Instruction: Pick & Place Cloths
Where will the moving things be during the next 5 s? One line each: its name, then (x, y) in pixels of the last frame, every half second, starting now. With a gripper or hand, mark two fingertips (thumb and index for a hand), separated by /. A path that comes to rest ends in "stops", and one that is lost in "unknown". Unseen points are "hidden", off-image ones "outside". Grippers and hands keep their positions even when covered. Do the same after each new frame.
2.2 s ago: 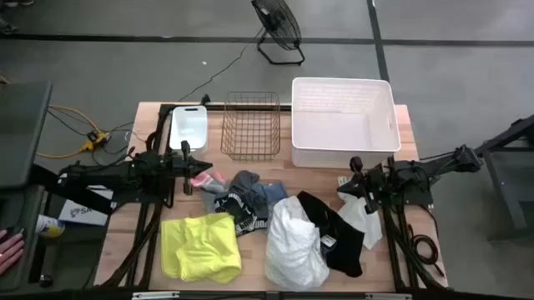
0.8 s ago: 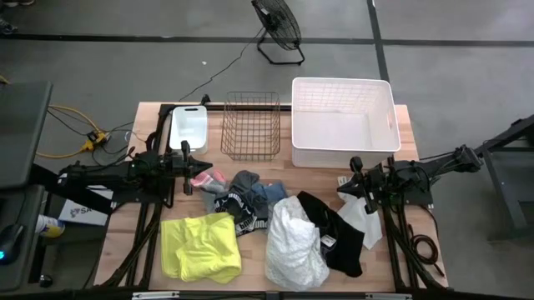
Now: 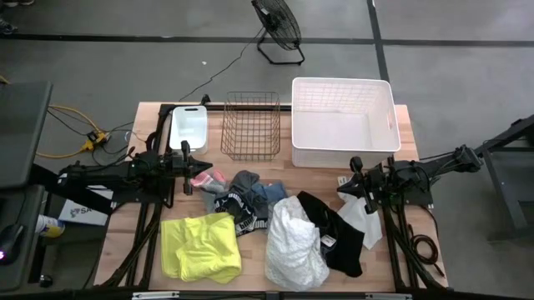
robot's right gripper: (337, 189)/(337, 189) (337, 189)/(337, 189) (337, 189)/(337, 189) (337, 189)/(337, 189) (337, 189)/(337, 189) (340, 194)/(340, 194) (343, 205)/(343, 205) (336, 213)/(336, 213) (329, 227)/(329, 227) (316, 247)/(312, 236) (306, 254)/(297, 232)

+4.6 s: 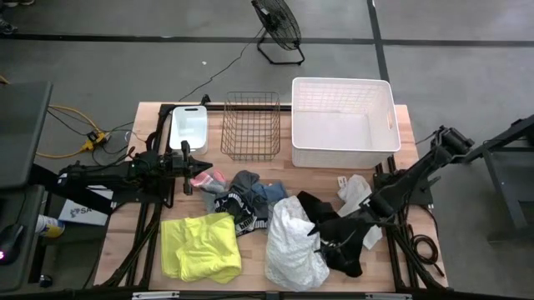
white patterned cloth: (295, 246) (295, 246) (295, 246) (295, 246) (294, 246) (293, 246) (292, 245) (291, 244) (289, 242) (274, 232) (276, 198)
robot's right gripper: (314, 251)/(308, 237) (305, 255)/(296, 232) (298, 246)/(293, 222) (294, 249)/(295, 226) (295, 256)/(289, 233) (289, 252)/(287, 230) (287, 246)/(286, 230) (288, 243)/(289, 235) (289, 241)/(290, 238) (284, 230)/(285, 226) (298, 190)/(299, 186)

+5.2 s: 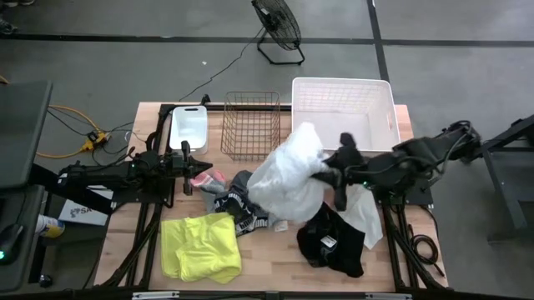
white patterned cloth: (289, 177) (331, 120) (359, 99) (350, 112) (340, 123) (337, 126) (334, 127) stops
hand on the right: outside outside outside outside outside (325, 298)/(345, 283) (315, 296)/(344, 274) (315, 295)/(347, 269) (316, 294)/(348, 270) (322, 295)/(350, 275) (337, 295)/(350, 287)
robot's right gripper: (309, 171)/(310, 167) (348, 117)/(351, 113) (381, 92)/(385, 89) (362, 101)/(366, 99) (345, 114)/(348, 113) (338, 115)/(342, 114) (340, 120)/(343, 118) (343, 125)/(345, 123) (339, 132)/(341, 130) (336, 135)/(341, 132) (332, 123)/(347, 118)

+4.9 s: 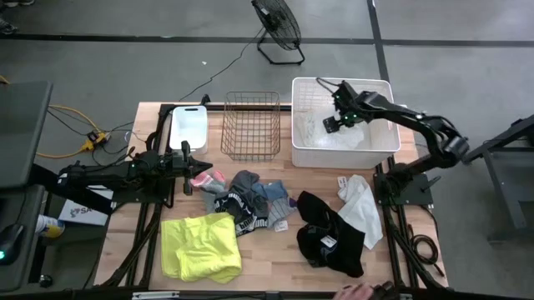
robot's left gripper: (213, 167)/(213, 167) (213, 167)/(213, 167) (213, 167)/(213, 167) (213, 167)/(213, 167) (213, 167)/(213, 167) (213, 165)/(213, 165) (213, 174)/(213, 174) (212, 177)/(212, 177) (205, 176)/(200, 184) (204, 194)/(199, 201) (204, 218)/(201, 226)
robot's right gripper: (332, 127)/(345, 122) (337, 122)/(351, 118) (349, 149)/(356, 140) (359, 164)/(361, 153) (336, 168)/(337, 156) (326, 177)/(326, 165) (318, 180)/(318, 166) (318, 180)/(319, 166) (319, 181)/(319, 166) (319, 181)/(319, 167) (320, 187)/(319, 171)

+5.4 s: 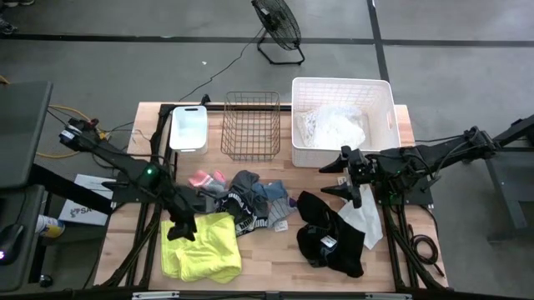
yellow cloth: (201, 247) (201, 247) (201, 247) (201, 247) (201, 248) (206, 257) (223, 244) (234, 226) (244, 207) (254, 188) (249, 188)
robot's left gripper: (196, 233)/(194, 241) (196, 234)/(199, 241) (201, 232)/(202, 240) (205, 226)/(205, 235) (204, 230)/(204, 232) (205, 244)/(205, 244) (221, 237)/(221, 237) (239, 196)/(239, 196) (255, 174)/(255, 174) stops
robot's right gripper: (321, 190)/(319, 173) (322, 193)/(320, 176) (323, 193)/(321, 177) (323, 193)/(321, 177) (323, 193)/(321, 177) (323, 194)/(322, 177) (322, 193)/(320, 176) (317, 189)/(314, 171) (299, 184)/(299, 164) (284, 179)/(283, 159) (270, 185)/(269, 168)

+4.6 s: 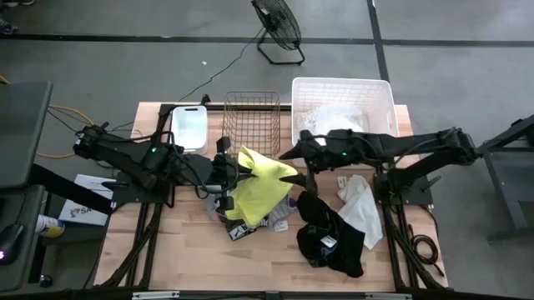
yellow cloth: (256, 184) (247, 188) (239, 187) (243, 190) (247, 191) (254, 180) (277, 149) (305, 119) (327, 106) (333, 111) (339, 117)
robot's left gripper: (255, 172)/(255, 173) (255, 172)/(255, 173) (257, 171)/(257, 171) (257, 171)/(257, 171) (257, 170)/(257, 171) (262, 161)/(264, 174) (256, 144)/(261, 166) (251, 137)/(258, 159) (226, 129)/(234, 149) (210, 127)/(219, 145) (203, 132)/(213, 148)
robot's right gripper: (280, 180)/(279, 161) (268, 187)/(267, 170) (254, 195)/(250, 179) (254, 195)/(250, 186) (258, 189)/(257, 188) (264, 177)/(263, 176) (281, 156)/(281, 154) (316, 117)/(317, 116) (333, 106)/(335, 105) (346, 105)/(347, 104) (344, 113)/(345, 113)

